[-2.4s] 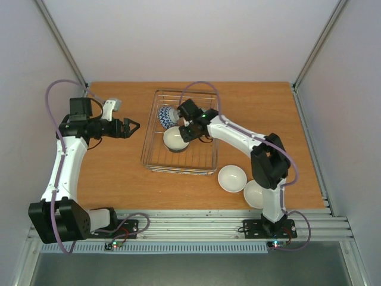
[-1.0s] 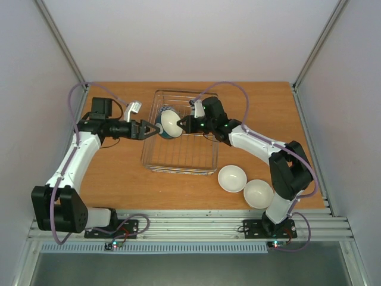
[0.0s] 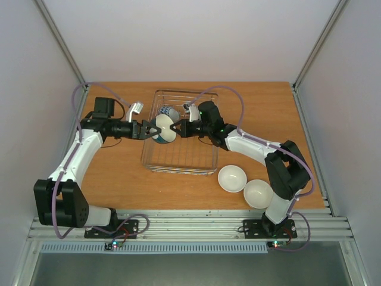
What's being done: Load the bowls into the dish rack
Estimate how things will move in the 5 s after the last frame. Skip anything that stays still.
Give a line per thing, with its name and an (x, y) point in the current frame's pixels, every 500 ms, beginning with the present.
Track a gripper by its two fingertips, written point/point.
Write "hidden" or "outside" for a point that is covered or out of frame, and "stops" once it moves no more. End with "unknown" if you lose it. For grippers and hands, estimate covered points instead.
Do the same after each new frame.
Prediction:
teal bowl with white inside: (163, 129) (163, 129) (162, 130) (163, 130) (170, 135) (166, 137) (164, 138) (165, 140) (165, 141) (166, 141) (169, 143)
robot's left gripper: (153, 130)/(161, 131) (153, 130)/(158, 130) (152, 131)/(158, 131) (153, 133)/(159, 133) (160, 134)/(170, 140) (155, 134)/(166, 144) (156, 135)/(165, 147) (163, 138)/(168, 151) (164, 138)/(169, 152) (164, 138)/(170, 152) (167, 139)/(175, 158)
robot's right gripper: (170, 127)/(170, 127) (169, 125)/(170, 125) (168, 126)/(169, 126) (164, 130)/(169, 126) (180, 124)/(190, 118) (198, 126)/(209, 120) (200, 128)/(212, 122) (202, 129)/(213, 123) (208, 124)/(221, 119) (210, 124)/(222, 119) (212, 123)/(225, 118)

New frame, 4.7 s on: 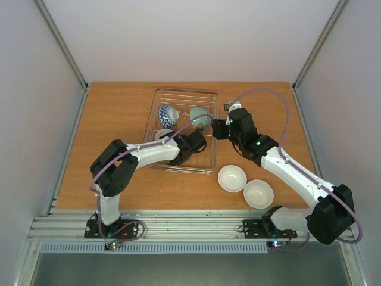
teal bowl with white inside: (166, 141) (171, 144) (174, 145) stops
orange bowl with white inside: (232, 179) (232, 179) (232, 179) (231, 178) (230, 176) (230, 171) (230, 152) (211, 141) (193, 137) (185, 134) (183, 133)
robot's left gripper: (166, 139)/(173, 158) (173, 141)/(183, 160) (165, 133)/(179, 150) (156, 126)/(173, 137) (157, 127)/(174, 137) (157, 127)/(174, 137) (159, 128)/(175, 138) (159, 128)/(174, 138) (162, 129)/(172, 135) (168, 132)/(174, 136) (168, 132)/(175, 136)
robot's right gripper: (212, 123)/(224, 118) (213, 125)/(226, 119) (217, 128)/(230, 122) (235, 164)/(247, 161) (239, 177)/(248, 175) (242, 174)/(243, 174) (249, 149)/(250, 149) (221, 138)/(221, 138) (198, 135)/(199, 135) (192, 132)/(193, 132) (189, 133)/(190, 133)

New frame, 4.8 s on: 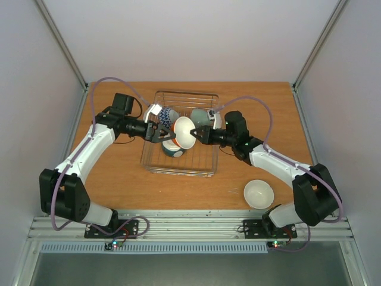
orange bowl with white inside: (183, 133) (181, 133) (178, 135) (179, 135) (186, 141) (184, 140) (192, 140) (194, 142) (195, 146) stops
robot's left gripper: (168, 132)/(175, 136) (170, 132)/(175, 136) (172, 135)/(177, 138) (170, 137)/(175, 139) (176, 140)/(182, 144) (176, 136)/(185, 145) (184, 140)/(192, 152) (187, 137)/(193, 150) (191, 139)/(196, 152) (191, 140)/(196, 153) (193, 142)/(199, 159)
robot's right gripper: (190, 132)/(191, 132) (187, 133)/(188, 133) (184, 134)/(185, 134) (184, 135)/(185, 135) (187, 136)/(194, 132) (216, 131)/(228, 125) (224, 135)/(237, 130) stops

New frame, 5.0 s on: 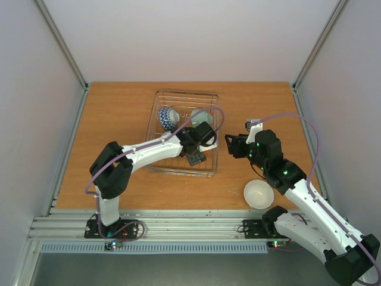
beige bowl with white inside: (258, 194) (258, 194) (259, 194) (259, 194) (261, 193) (260, 187) (247, 173) (241, 169) (241, 169) (241, 169) (240, 159)
robot's left gripper: (193, 143)/(199, 159) (199, 145)/(206, 164) (193, 142)/(201, 162) (182, 132)/(194, 150) stops
robot's right gripper: (225, 138)/(238, 132) (226, 138)/(239, 133) (232, 139)/(245, 136) (244, 169)/(257, 168) (245, 188)/(248, 189) (244, 182)/(246, 182) (230, 172)/(232, 171) (223, 160)/(231, 157) (247, 166)/(257, 165) (249, 176)/(257, 175) (253, 170)/(254, 170)

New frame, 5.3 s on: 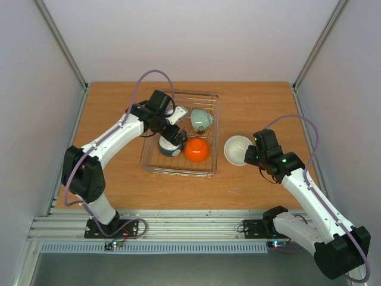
beige bowl with white inside: (239, 150) (219, 137) (204, 132) (194, 134) (190, 135) (190, 135) (189, 135) (185, 139) (181, 145) (176, 147) (173, 147)
robot's left gripper: (174, 127)/(188, 140) (171, 122)/(182, 130) (177, 126)/(184, 130) (180, 126)/(184, 128) (178, 129)/(185, 131) (185, 135)/(190, 136) (184, 137)/(188, 137) (176, 133)/(184, 139) (175, 142)/(181, 154) (171, 139)/(176, 153) (172, 136)/(176, 151)
robot's right gripper: (251, 153)/(252, 153) (228, 138)/(228, 138) (213, 130)/(214, 130) (199, 136)/(199, 136) (198, 134)/(199, 134) (197, 134)/(198, 134) (198, 133)/(199, 132) (195, 129)/(201, 125) (199, 129)/(207, 124) stops

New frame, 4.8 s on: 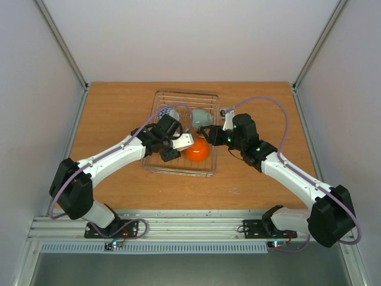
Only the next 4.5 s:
orange bowl with white inside: (196, 150) (193, 140) (192, 138) (193, 140) (193, 142) (193, 144) (193, 145) (193, 148) stops
beige bowl with white inside: (174, 148) (171, 147) (171, 145) (173, 147) (174, 149) (174, 152) (174, 154) (173, 158) (171, 161) (171, 161)
wire dish rack: (181, 133) (176, 125) (176, 123) (176, 125) (176, 127) (177, 130) (177, 130) (176, 133) stops
blue and white patterned bowl: (168, 117) (165, 107) (164, 107) (164, 109) (164, 111) (164, 112) (164, 113) (163, 116) stops
pale green bowl: (202, 120) (196, 113) (196, 112) (196, 113) (196, 115) (196, 117) (196, 118) (196, 120) stops
robot's left gripper: (173, 138)/(177, 153) (169, 133)/(172, 148) (167, 131)/(170, 145) (167, 134)/(171, 149) (169, 134)/(174, 153) (168, 140)/(173, 159) (168, 143)/(173, 163) (168, 148)/(173, 167) (167, 150)/(172, 170) (153, 127)/(167, 145)
robot's right gripper: (200, 131)/(208, 127) (200, 132)/(208, 127) (200, 133)/(208, 129) (200, 134)/(208, 130) (201, 134)/(209, 130) (201, 134)/(209, 130) (201, 133)/(209, 129) (201, 133)/(209, 129) (201, 134)/(209, 130) (205, 136)/(213, 132)

